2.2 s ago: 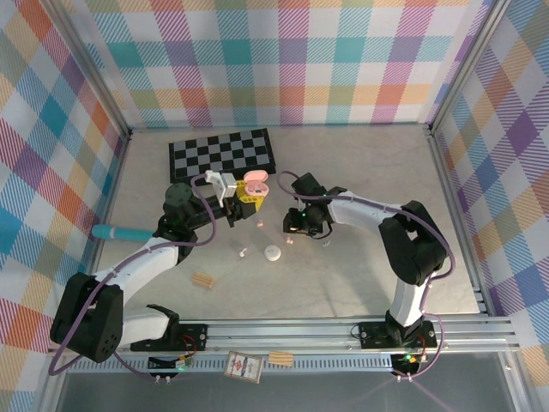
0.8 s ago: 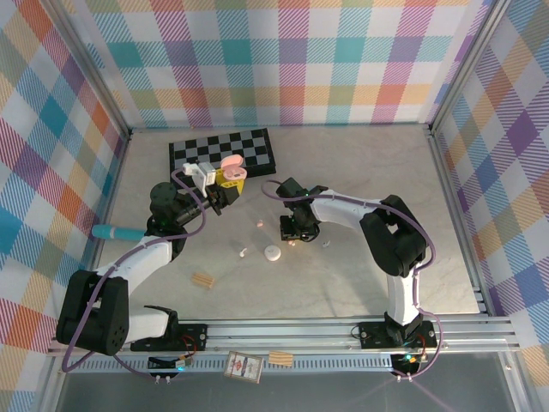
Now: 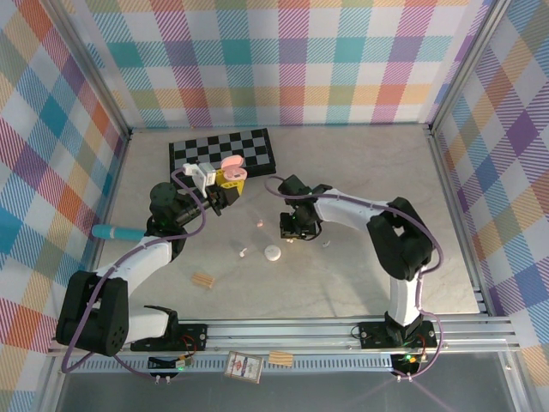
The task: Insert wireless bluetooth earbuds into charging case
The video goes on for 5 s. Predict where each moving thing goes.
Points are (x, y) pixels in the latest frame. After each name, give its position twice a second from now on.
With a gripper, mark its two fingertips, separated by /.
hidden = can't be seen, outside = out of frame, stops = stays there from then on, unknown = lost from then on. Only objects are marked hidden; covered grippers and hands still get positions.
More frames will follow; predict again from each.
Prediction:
pink charging case: (233, 168) (237, 173) (243, 179) (251, 185) (259, 191) stops
pink earbud: (290, 239) (289, 219) (285, 208) (280, 199) (274, 194) (266, 198) stops
robot's left gripper: (235, 172)/(242, 179) (240, 176)/(246, 184) (245, 182)/(251, 190) (252, 188)/(257, 197) (261, 194)/(265, 203) (265, 195)/(268, 205) stops
robot's right gripper: (288, 233)/(292, 233) (289, 207)/(292, 209) (283, 198)/(285, 201) (285, 190)/(287, 193) (269, 187)/(271, 186) (267, 191)/(270, 189) (267, 188)/(270, 187) stops

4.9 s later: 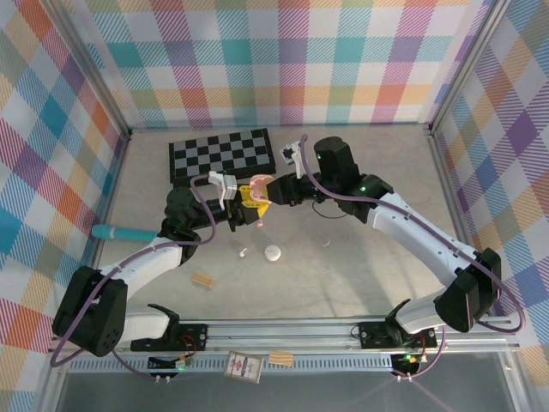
pink charging case: (262, 189) (262, 189) (259, 187) (255, 183) (254, 183) (253, 184) stops
pink earbud: (266, 196) (267, 195) (264, 192) (261, 189) (259, 189) stops
robot's left gripper: (266, 193)/(269, 203) (266, 193)/(269, 203) (263, 190)/(266, 201) (259, 186)/(262, 196) (258, 185)/(261, 196) (256, 186)/(259, 197) stops
robot's right gripper: (265, 186)/(271, 183) (269, 183)/(276, 180) (289, 193)/(299, 189) (288, 192)/(298, 194) (252, 205)/(262, 204) (251, 215)/(261, 214) (255, 221)/(265, 219) (247, 215)/(256, 210) (252, 224)/(258, 221) (256, 225)/(259, 223) (264, 221)/(267, 219)

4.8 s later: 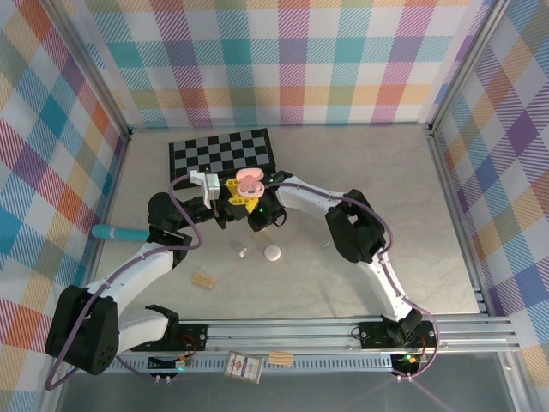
pink charging case: (250, 183) (250, 180) (261, 177) (265, 178) stops
pink earbud: (256, 188) (256, 185) (267, 181) (269, 183) hidden hidden hidden hidden hidden (272, 181) hidden
robot's left gripper: (253, 184)/(257, 196) (254, 183)/(258, 194) (264, 179)/(269, 189) (268, 180)/(274, 190) stops
robot's right gripper: (257, 224)/(260, 222) (290, 199)/(294, 198) (298, 167)/(302, 167) (263, 169)/(267, 168) (258, 173)/(262, 172) (258, 174)/(262, 172) (257, 174)/(262, 172) (257, 173)/(264, 170) (265, 170)/(275, 165) (266, 148)/(283, 142) (280, 166)/(298, 161)

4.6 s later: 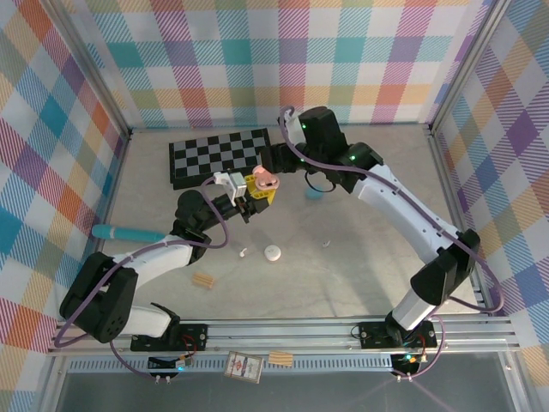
pink charging case: (266, 179) (268, 180) (270, 182) (277, 181) (291, 177) (302, 184) (311, 198) (315, 204) stops
robot's left gripper: (269, 179)/(275, 189) (269, 180)/(274, 189) (272, 180)/(278, 190) (273, 177)/(279, 188) (266, 172)/(282, 204) (268, 207)/(282, 235) (265, 216)/(281, 241) (272, 227)/(294, 248) (263, 243)/(279, 259) (266, 249)/(280, 263) (271, 248)/(281, 256)
robot's right gripper: (265, 152)/(283, 146) (290, 166)/(308, 164) (278, 169)/(285, 176) (272, 172)/(274, 176) (291, 167)/(293, 170) (308, 191)/(313, 194) (311, 191)/(322, 196) (329, 179)/(348, 184) (339, 189)/(358, 194) stops

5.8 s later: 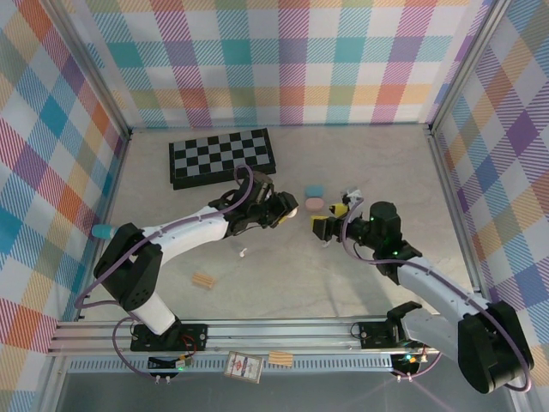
round white charging case: (289, 210) (294, 210) (296, 206) (295, 196) (291, 191) (287, 203) (287, 205) (287, 204) (286, 212) (285, 214) (285, 209)
robot's left gripper: (288, 214)/(297, 207) (298, 213)/(305, 205) (297, 210)/(305, 202) (273, 191)/(291, 179) (275, 193)/(288, 217) (290, 208)/(292, 224) (292, 210)/(293, 216) (292, 208)/(292, 213) (290, 215)/(290, 221) stops
robot's right gripper: (314, 214)/(333, 204) (302, 210)/(313, 204) (298, 203)/(302, 201) (299, 200)/(303, 197) (294, 192)/(295, 187) (291, 206)/(291, 202) (291, 209)/(291, 205) (290, 207)/(290, 198) (289, 193)/(295, 176) (286, 219)/(292, 190) (289, 198)/(301, 173)

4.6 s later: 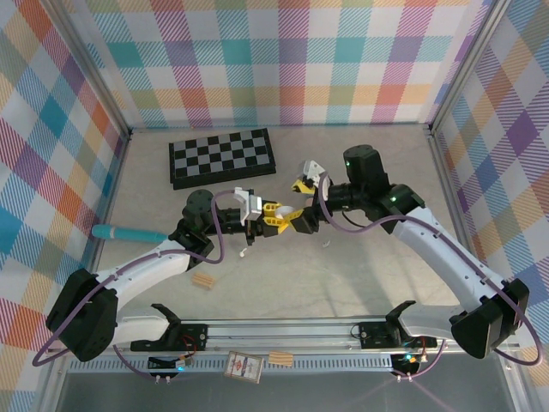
robot's left gripper: (289, 214)/(290, 220) (289, 213)/(289, 219) (285, 220)/(286, 225) (283, 222)/(284, 228) stops
robot's right gripper: (286, 215)/(294, 186) (289, 197)/(302, 172) (313, 189)/(336, 173) (317, 207)/(340, 209) (312, 214)/(334, 217) (306, 234)/(328, 235) (307, 250)/(329, 250) (317, 234)/(331, 235) (319, 239)/(330, 240) (321, 243)/(328, 243) (322, 244)/(327, 245)

